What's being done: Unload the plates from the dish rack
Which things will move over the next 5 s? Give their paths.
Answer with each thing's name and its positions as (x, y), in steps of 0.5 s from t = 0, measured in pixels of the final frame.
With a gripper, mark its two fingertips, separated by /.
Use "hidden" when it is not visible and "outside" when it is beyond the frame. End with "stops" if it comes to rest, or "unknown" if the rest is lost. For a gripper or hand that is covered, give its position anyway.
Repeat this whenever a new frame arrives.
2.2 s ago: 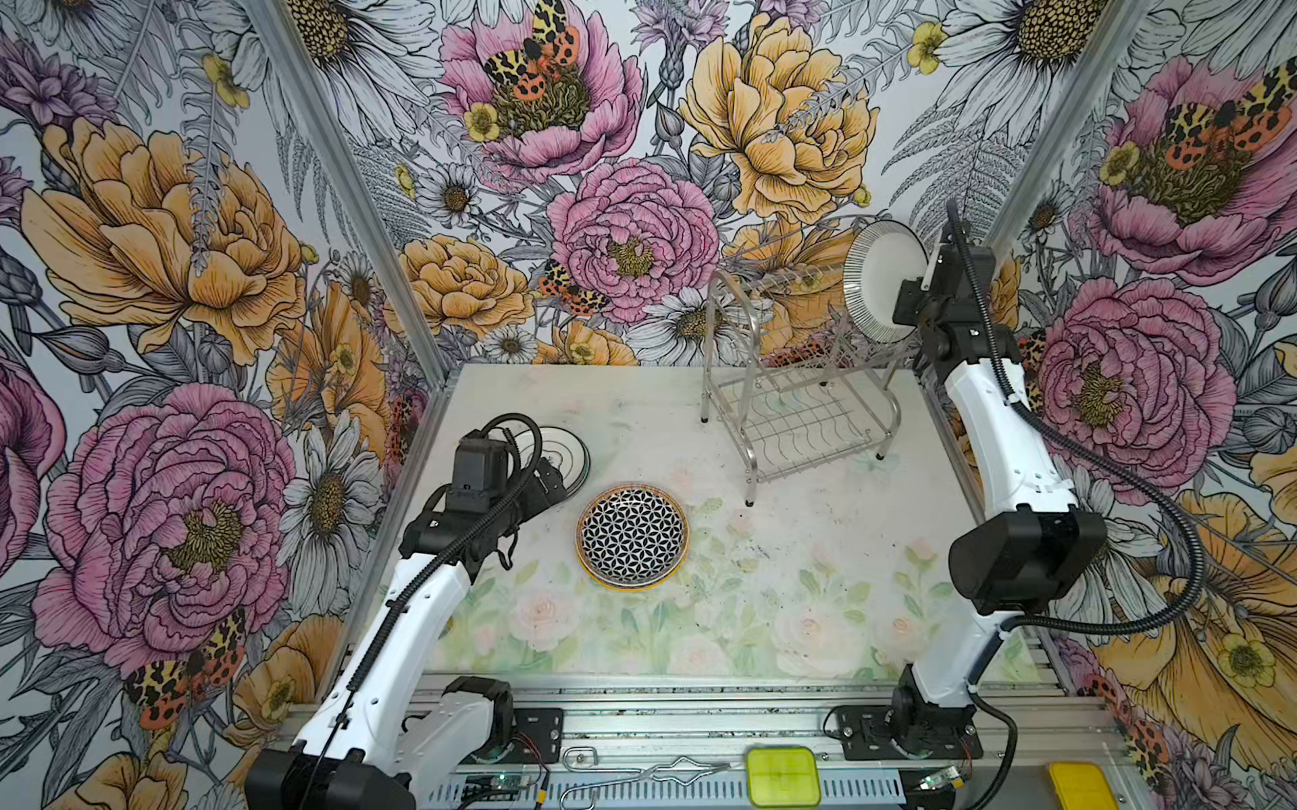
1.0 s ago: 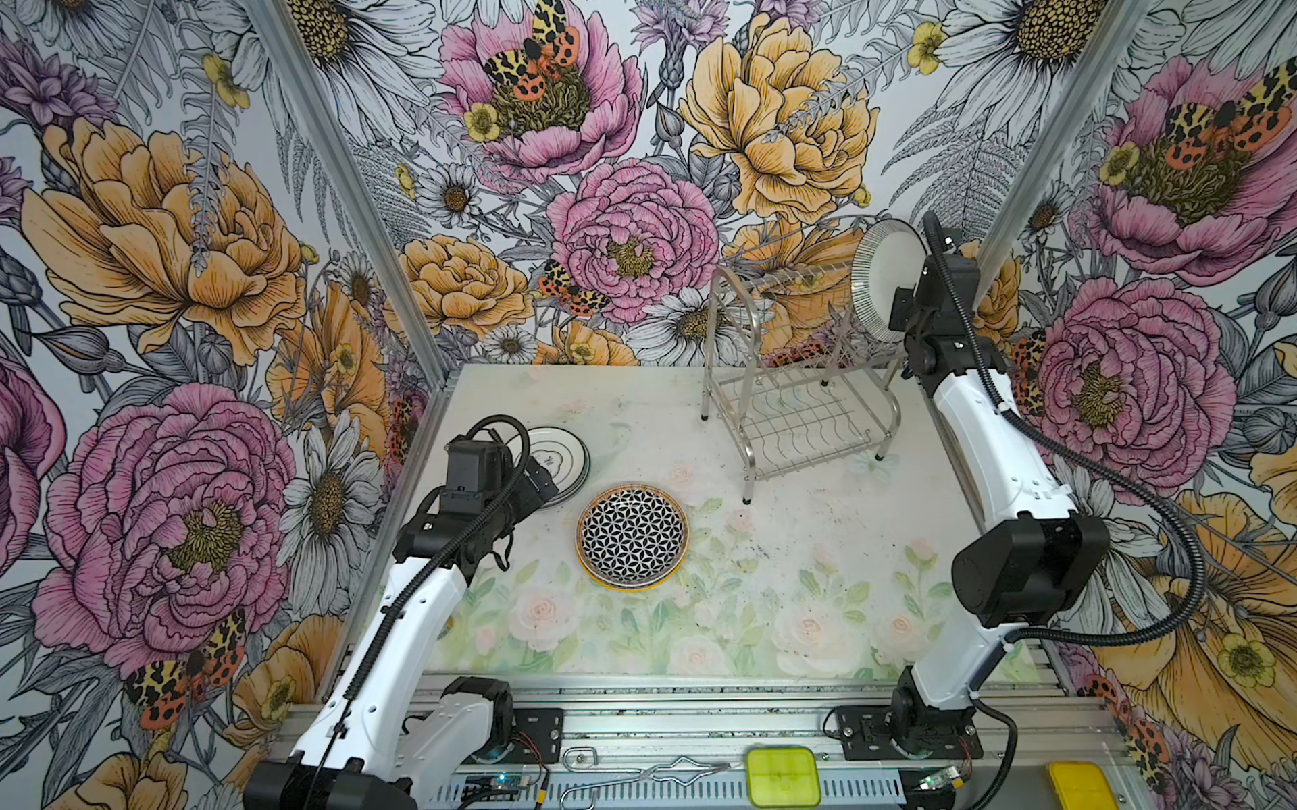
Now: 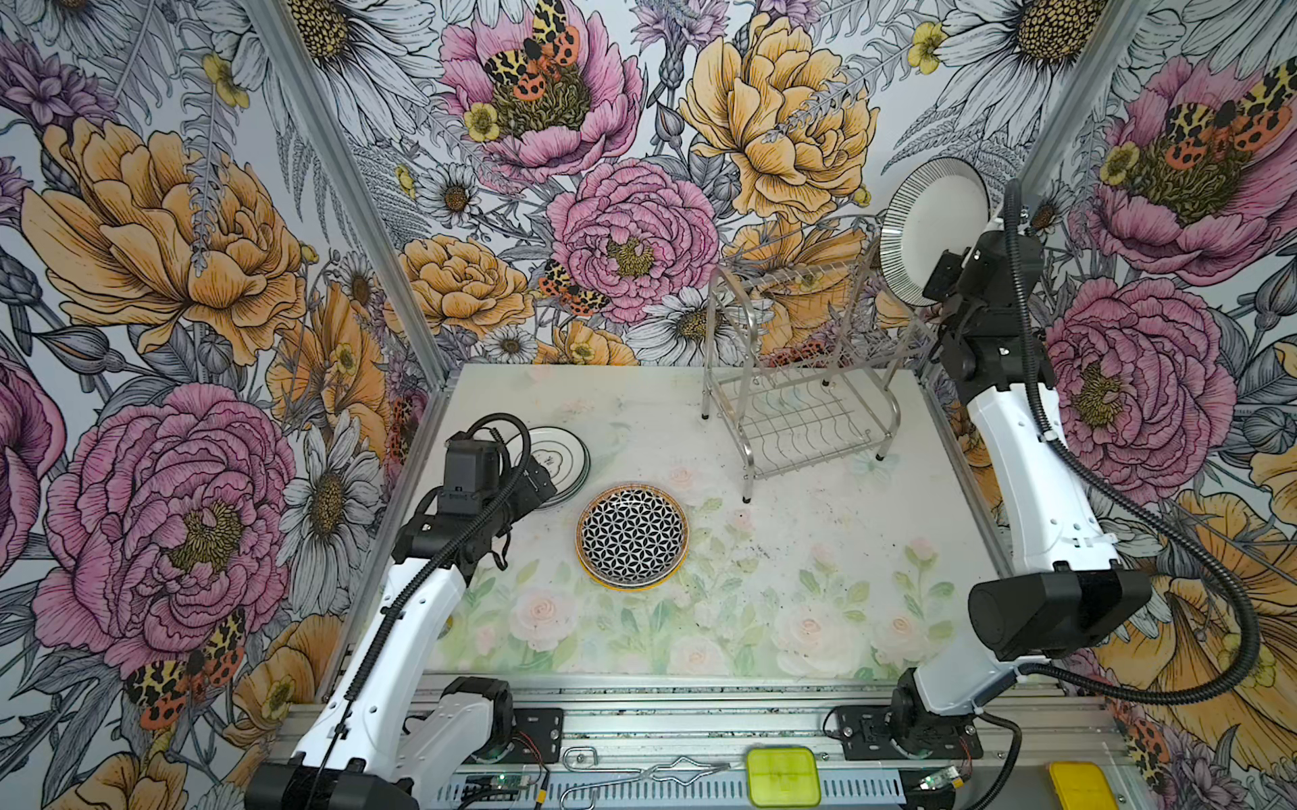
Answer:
white plate with striped rim: (934, 233) (1001, 257) (953, 403) (883, 446) (832, 468) (787, 487) (733, 505) (694, 502) (667, 498) (657, 500) (631, 500)
robot's left gripper: (500, 505)/(546, 473) (514, 510)/(560, 481) (530, 514)/(576, 489) (537, 520)/(583, 497) (540, 521)/(587, 499) (562, 514)/(608, 496) (592, 501)/(633, 484) (608, 502)/(644, 487) (616, 504)/(633, 495) (616, 500)/(620, 498) (588, 501)/(592, 499)
robot's right gripper: (979, 249)/(986, 252) (1051, 290)/(1059, 293) (1003, 425)/(1010, 428) (932, 463)/(938, 465) (878, 476)/(882, 478) (832, 495)/(836, 497) (772, 503)/(775, 505) (728, 504)/(731, 506) (700, 500)/(703, 501) (691, 500)/(693, 502) (672, 479)/(685, 486)

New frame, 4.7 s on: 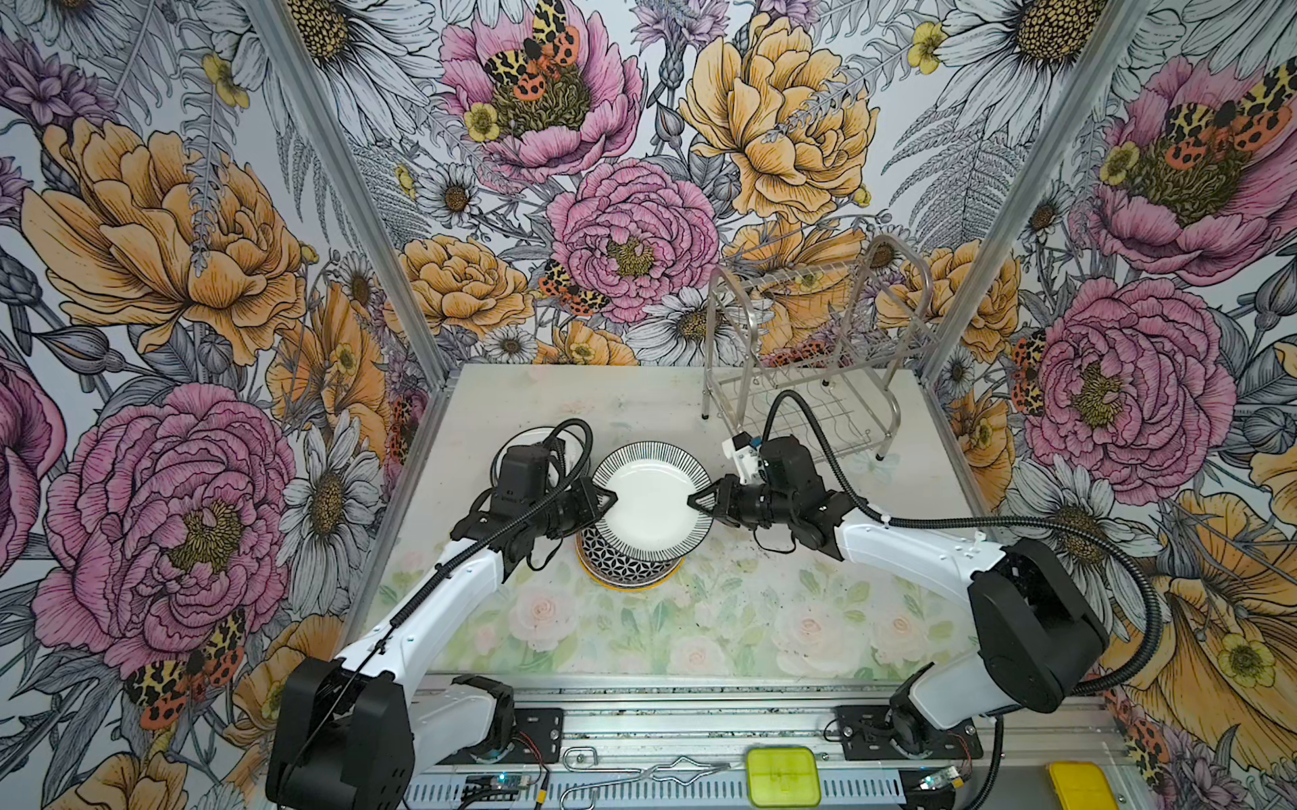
white plate with striped rim: (653, 500) (619, 500) (590, 500) (589, 518) (587, 522) (592, 521) (599, 522) (604, 524) (615, 527) (625, 529) (630, 529)
robot's left gripper: (611, 500)/(615, 498) (573, 503)/(576, 501) (543, 504)/(547, 501) (540, 521)/(545, 518) (540, 525)/(545, 522) (549, 521)/(554, 518) (555, 522)/(560, 519) (560, 523)/(565, 521) (572, 527)/(577, 524) (582, 525)/(587, 523) (581, 532)/(593, 526)
robot's right gripper: (687, 500)/(691, 502) (670, 468)/(690, 476) (722, 489)/(749, 499) (762, 508)/(796, 522) (779, 502)/(814, 519) (781, 502)/(815, 520) (783, 502)/(818, 521) stops

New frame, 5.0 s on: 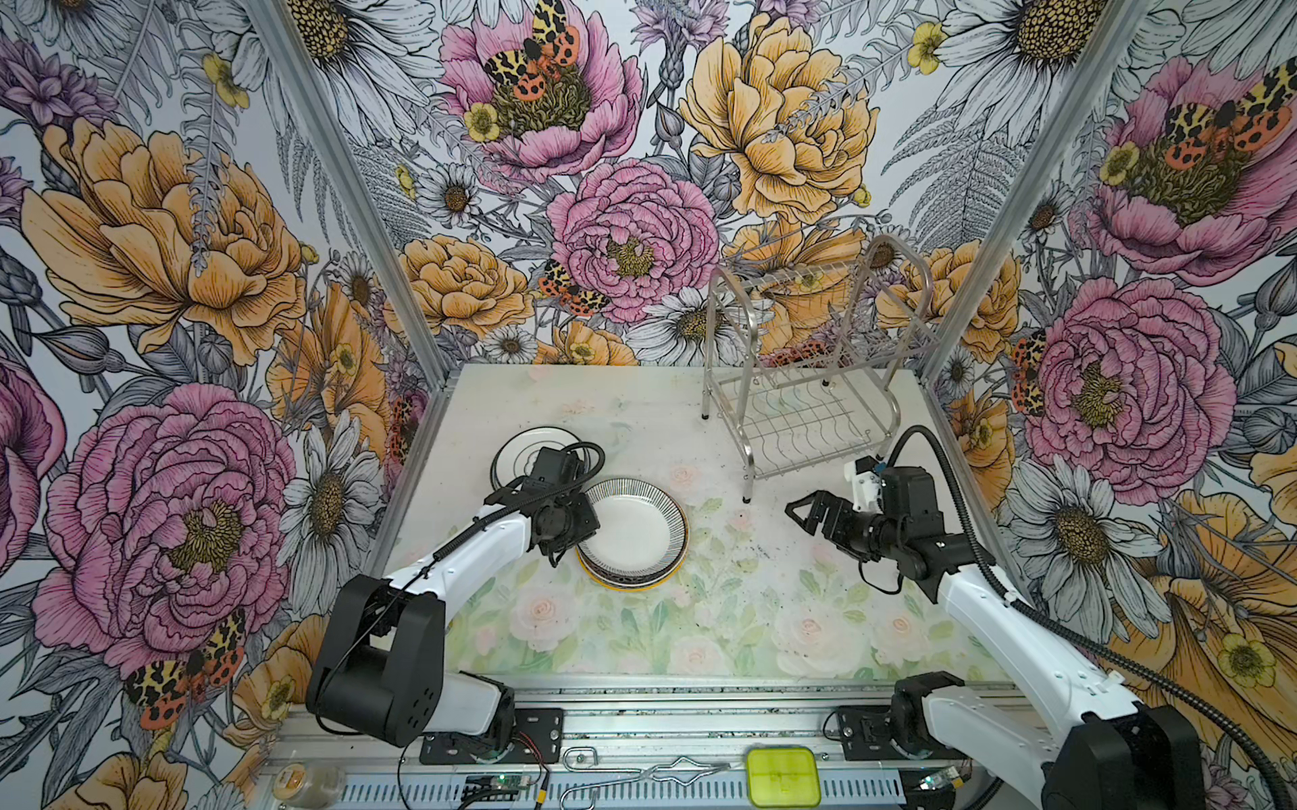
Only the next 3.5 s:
robot's left gripper: (581, 532)/(593, 526) (575, 536)/(596, 525) (554, 542)/(587, 525) (495, 510)/(542, 479) (467, 470)/(519, 445) (475, 468)/(529, 456) (475, 473)/(529, 464) (482, 481)/(535, 473)
robot's right gripper: (788, 509)/(824, 529) (788, 509)/(824, 529) (794, 507)/(831, 528) (886, 446)/(937, 475) (946, 423)/(1008, 454) (902, 451)/(960, 470) (880, 457)/(937, 470) (866, 478)/(920, 489)

